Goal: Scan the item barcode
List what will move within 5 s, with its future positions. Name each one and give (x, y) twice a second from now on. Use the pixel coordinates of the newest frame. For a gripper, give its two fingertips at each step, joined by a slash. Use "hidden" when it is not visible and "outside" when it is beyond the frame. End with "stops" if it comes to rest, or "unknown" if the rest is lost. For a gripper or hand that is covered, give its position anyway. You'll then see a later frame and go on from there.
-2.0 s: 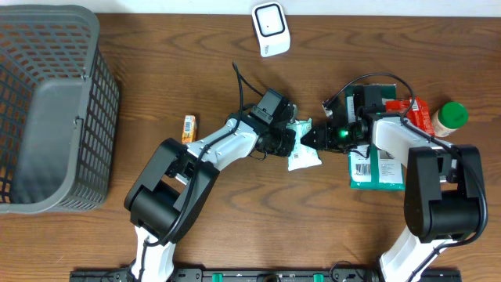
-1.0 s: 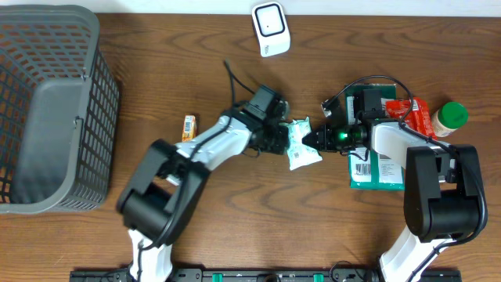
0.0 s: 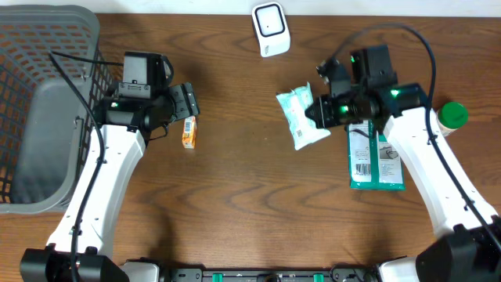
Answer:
mint green wipes packet: (303, 117) (305, 76) hidden hidden (258, 12) (257, 15) (265, 18) (311, 31) (342, 56) (363, 88) (385, 120)
robot's right gripper: (308, 112)/(308, 112) (315, 36)/(315, 36) outside outside (259, 12)/(259, 12) (256, 22)/(256, 22) (256, 19)/(256, 19) outside (366, 67)/(366, 67) (392, 108)/(392, 108) (385, 122)/(397, 122)

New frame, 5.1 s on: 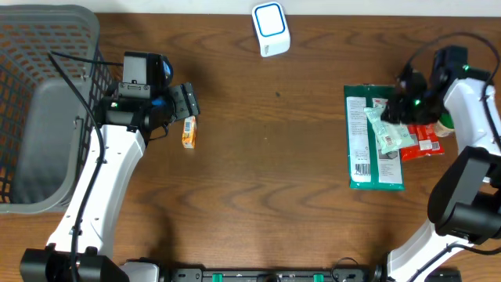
small orange tissue pack: (189, 132) (189, 132) (189, 132) (189, 132) (192, 133) (224, 136) (259, 138) hidden hidden (271, 144) (271, 144)
robot's left gripper: (165, 105)/(196, 96) (165, 105)/(196, 96) (167, 112)/(194, 104) (178, 129)/(201, 123) (185, 136)/(193, 134) (225, 139)/(232, 137) (273, 144)/(280, 144) (275, 145)/(283, 145) (265, 145)/(290, 144) (198, 112)/(226, 104) (153, 127)/(185, 111)
robot's right gripper: (383, 116)/(398, 117) (331, 103)/(349, 103) (281, 125)/(304, 123) (279, 128)/(309, 124) (280, 128)/(310, 124) (310, 128)/(341, 129) (316, 127)/(347, 130) (314, 128)/(345, 130) (313, 126)/(343, 128) (291, 126)/(313, 130) (258, 144)/(286, 144)

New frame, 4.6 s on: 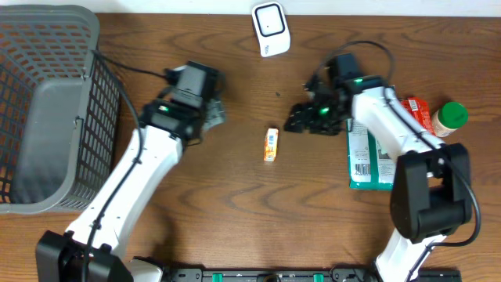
robot's left gripper: (187, 116)/(215, 106) (153, 127)/(185, 111) stops
robot's right gripper: (284, 128)/(306, 131) (257, 145)/(285, 145) (259, 143)/(279, 143) (269, 141)/(280, 140) (268, 139)/(279, 138) (268, 136)/(276, 136) (261, 134)/(278, 131) (258, 143)/(275, 140) (272, 146)/(275, 145) (296, 125)/(303, 123) (289, 142)/(298, 139)

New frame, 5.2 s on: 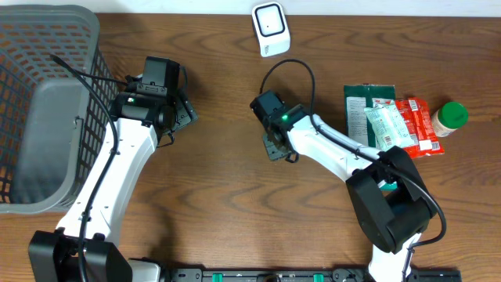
small orange tissue pack: hidden hidden (272, 138) (272, 138) (272, 138) (276, 138) (279, 139) hidden (307, 132) (311, 131) hidden
robot's right gripper: (277, 149)/(292, 143) (264, 133)/(281, 128) (283, 120)/(298, 120) (279, 126)/(290, 127) (276, 133)/(285, 134) (275, 136)/(278, 136) (300, 132)/(300, 132) (297, 132)/(297, 132) (307, 131)/(308, 131) (299, 138)/(309, 132) (291, 129)/(310, 121)

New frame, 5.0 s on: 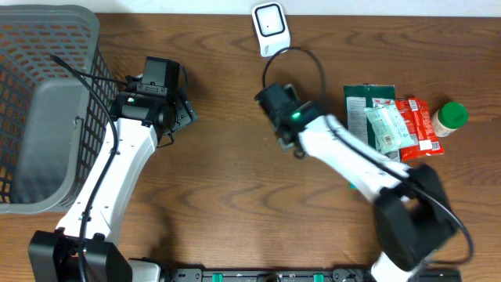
small orange tissue pack: hidden (311, 134) (311, 134) (311, 134) (311, 134) (311, 134) (311, 134) (311, 134) (311, 134) (313, 126) (315, 119)
robot's right gripper: (291, 129)/(310, 121) (306, 122)/(326, 115) (302, 133)/(320, 126) (306, 138)/(319, 133) (306, 137)/(318, 132) (308, 136)/(320, 131) (308, 136)/(320, 131) (310, 137)/(319, 133) (307, 134)/(319, 129) (310, 134)/(316, 131) (315, 130)/(317, 130)

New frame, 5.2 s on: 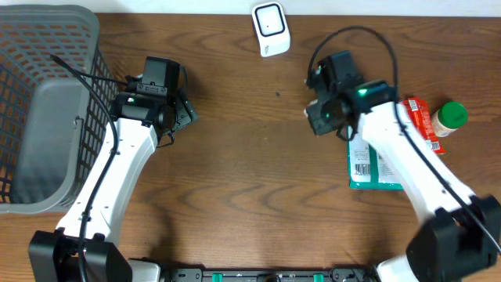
small orange tissue pack: (316, 116) (331, 57) (323, 31) hidden hidden hidden hidden (341, 73) (358, 110) (368, 117) (373, 123)
robot's right gripper: (319, 118)/(322, 117) (336, 59)/(339, 58) (311, 29)/(314, 28) (293, 15)/(296, 14) (273, 22)/(275, 21) (276, 24)/(279, 24) (299, 38)/(302, 37) (349, 72)/(352, 71) (366, 111)/(369, 111) (369, 120)/(371, 120) (370, 122)/(387, 123)

